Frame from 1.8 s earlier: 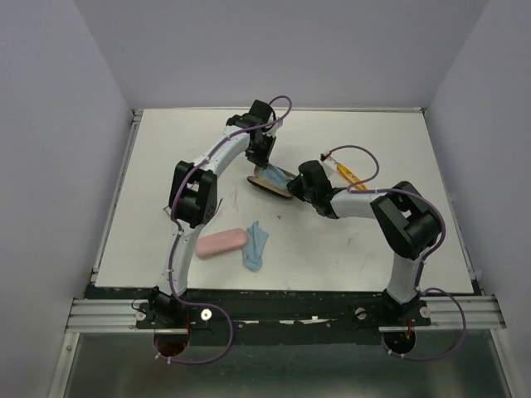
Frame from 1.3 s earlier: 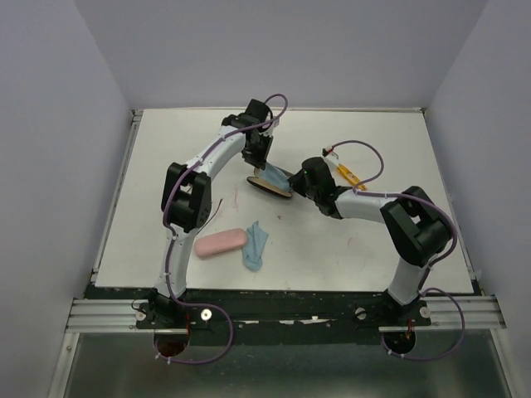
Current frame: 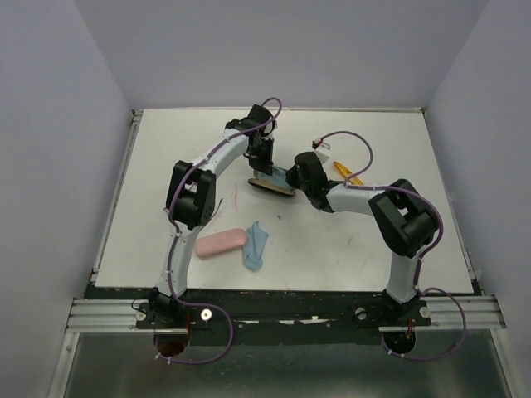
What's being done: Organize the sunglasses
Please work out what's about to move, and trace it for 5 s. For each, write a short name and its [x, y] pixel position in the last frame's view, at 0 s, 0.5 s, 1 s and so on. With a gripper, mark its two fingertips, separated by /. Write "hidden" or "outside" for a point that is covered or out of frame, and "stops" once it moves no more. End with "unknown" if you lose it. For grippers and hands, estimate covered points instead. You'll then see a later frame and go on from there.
robot's left gripper: [270, 174]/[271, 174] [264, 168]/[266, 167] [264, 176]/[264, 176] [265, 166]/[265, 166] [250, 166]/[254, 164] [244, 186]/[248, 184] [247, 186]/[251, 184] [249, 183]/[253, 180] [249, 182]/[253, 180] [247, 182]/[252, 179] [226, 186]/[248, 177]
robot's right gripper: [288, 173]/[290, 174] [288, 171]/[291, 172] [293, 173]/[296, 174] [296, 169]/[299, 171] [272, 159]/[275, 158] [267, 169]/[270, 168] [271, 166]/[273, 165] [270, 167]/[272, 167] [269, 168]/[271, 168] [264, 150]/[274, 149] [335, 142]/[355, 137]

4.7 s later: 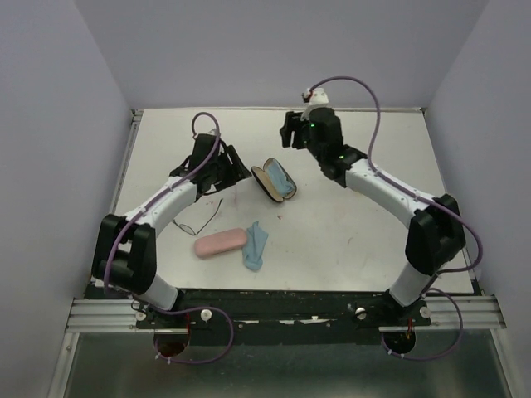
orange sunglasses: hidden [350, 177] [350, 177] [341, 177] [302, 174] [279, 173] [274, 171] [273, 178] [273, 184] [272, 197] [272, 206]
robot's left gripper: [236, 182]/[250, 174] [224, 200]/[246, 192] [223, 205]/[244, 198] [224, 206]/[246, 198] [244, 190]/[262, 185] [254, 181]/[266, 175] [254, 181]/[265, 173] [260, 180]/[263, 178] [262, 179]/[264, 179] [261, 197]/[263, 199] [265, 200]/[267, 203]
robot's right gripper: [282, 131]/[301, 128] [337, 170]/[354, 159] [346, 186]/[360, 175] [347, 181]/[351, 178] [328, 169]/[330, 166] [283, 174]/[284, 169] [276, 173]/[277, 170] [270, 181]/[271, 177] [270, 191]/[275, 173] [279, 206]/[283, 185] [270, 214]/[271, 200]

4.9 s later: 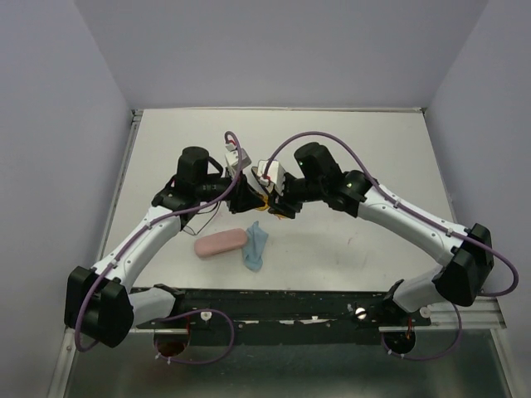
orange sunglasses: [272, 206] [273, 206] [279, 198] [282, 179] [274, 172] [275, 177] [277, 179] stops
robot's left gripper: [264, 199]/[266, 203] [267, 203]/[268, 207] [253, 181]/[269, 199] [220, 172]/[244, 169] [238, 188]/[258, 183] [243, 185]/[263, 180] [246, 183]/[266, 177] [247, 186]/[267, 179] [243, 190]/[261, 183] [247, 188]/[257, 183] [252, 184]/[260, 181]
robot's right gripper: [269, 212]/[271, 196] [272, 211]/[272, 210] [272, 202]/[272, 202] [281, 176]/[281, 176] [270, 176]/[270, 176] [273, 179]/[274, 178] [270, 177]/[278, 174] [275, 180]/[284, 177] [282, 168]/[290, 166] [282, 172]/[287, 171] [288, 178]/[290, 177]

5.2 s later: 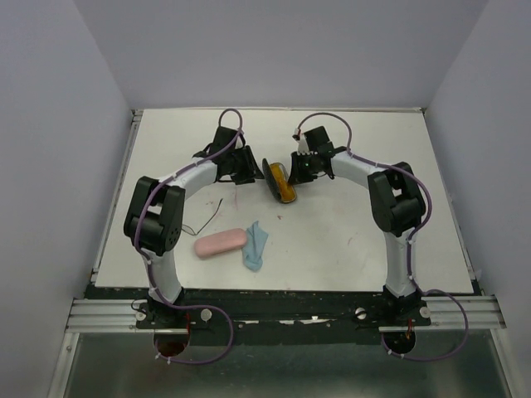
black glasses case: [280, 181] [283, 182] [288, 182] [294, 182] [300, 182] [306, 184] [307, 189] [301, 199] stops
robot's left gripper: [255, 180]/[263, 177] [265, 178]/[274, 174] [274, 181]/[284, 178] [274, 185]/[286, 182] [278, 189]/[293, 186] [290, 171]/[304, 167] [299, 182]/[316, 181] [287, 200]/[304, 200] [285, 203]/[300, 203] [288, 206]/[302, 206] [283, 197]/[307, 198]
robot's right gripper: [289, 184]/[289, 184] [290, 186]/[290, 186] [291, 188]/[291, 188] [295, 186]/[301, 187] [302, 178]/[309, 181] [314, 186]/[317, 187] [319, 192]/[320, 192] [308, 202]/[308, 202] [307, 205]/[313, 207] [313, 218]/[323, 222] [318, 204]/[332, 210]

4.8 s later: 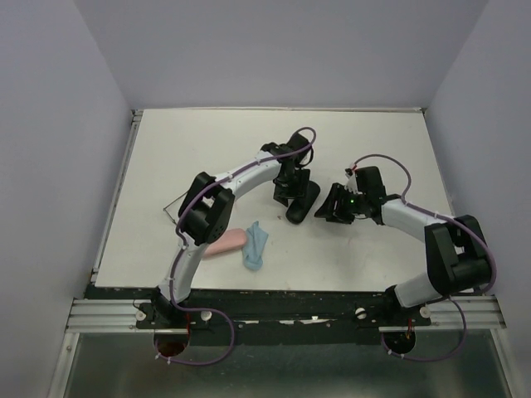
pink glasses case: [221, 243] [221, 243] [221, 243] [221, 243] [226, 245] [250, 231] [265, 226] [266, 204] [263, 177] [263, 165] [264, 162]
robot's left gripper: [288, 206]/[304, 206] [243, 176]/[268, 172] [195, 231]/[216, 217] [189, 238]/[210, 222] [186, 239]/[207, 223] [239, 213]/[253, 214] [261, 225]/[265, 226] [263, 212]/[267, 214] [246, 177]/[255, 181] [252, 171]/[261, 176] [254, 168]/[263, 173]
robot's right gripper: [316, 214]/[327, 219] [285, 212]/[304, 202] [231, 247]/[230, 220] [232, 253]/[225, 229] [232, 252]/[227, 236] [267, 235]/[258, 217] [280, 231]/[271, 212] [278, 223]/[271, 193] [278, 159]/[304, 149] [263, 155]/[280, 168] [260, 154]/[272, 167]

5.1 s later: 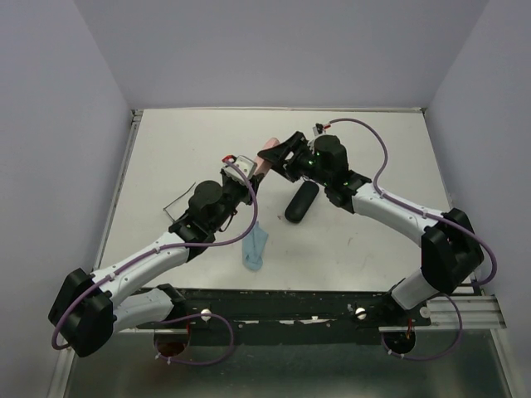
pink glasses case: [264, 162] [265, 182] [270, 200] [272, 205] [272, 205] [272, 206] [273, 207] [268, 202] [266, 197] [263, 188] [263, 187]
robot's left gripper: [254, 168]/[263, 173] [232, 169]/[256, 175] [263, 184]/[270, 192] [266, 184]/[272, 193] [269, 186]/[273, 193] [264, 187]/[269, 198] [258, 189]/[263, 200] [251, 189]/[251, 189] [231, 186]/[248, 187] [219, 189]/[241, 186] [216, 196]/[238, 191]
robot's right gripper: [260, 155]/[269, 165] [262, 177]/[271, 179] [266, 198]/[271, 191] [269, 204]/[272, 195] [269, 206]/[270, 196] [269, 207]/[269, 196] [272, 204]/[274, 195] [273, 198]/[275, 191] [272, 190]/[276, 186] [267, 173]/[274, 178] [260, 175]/[269, 181]

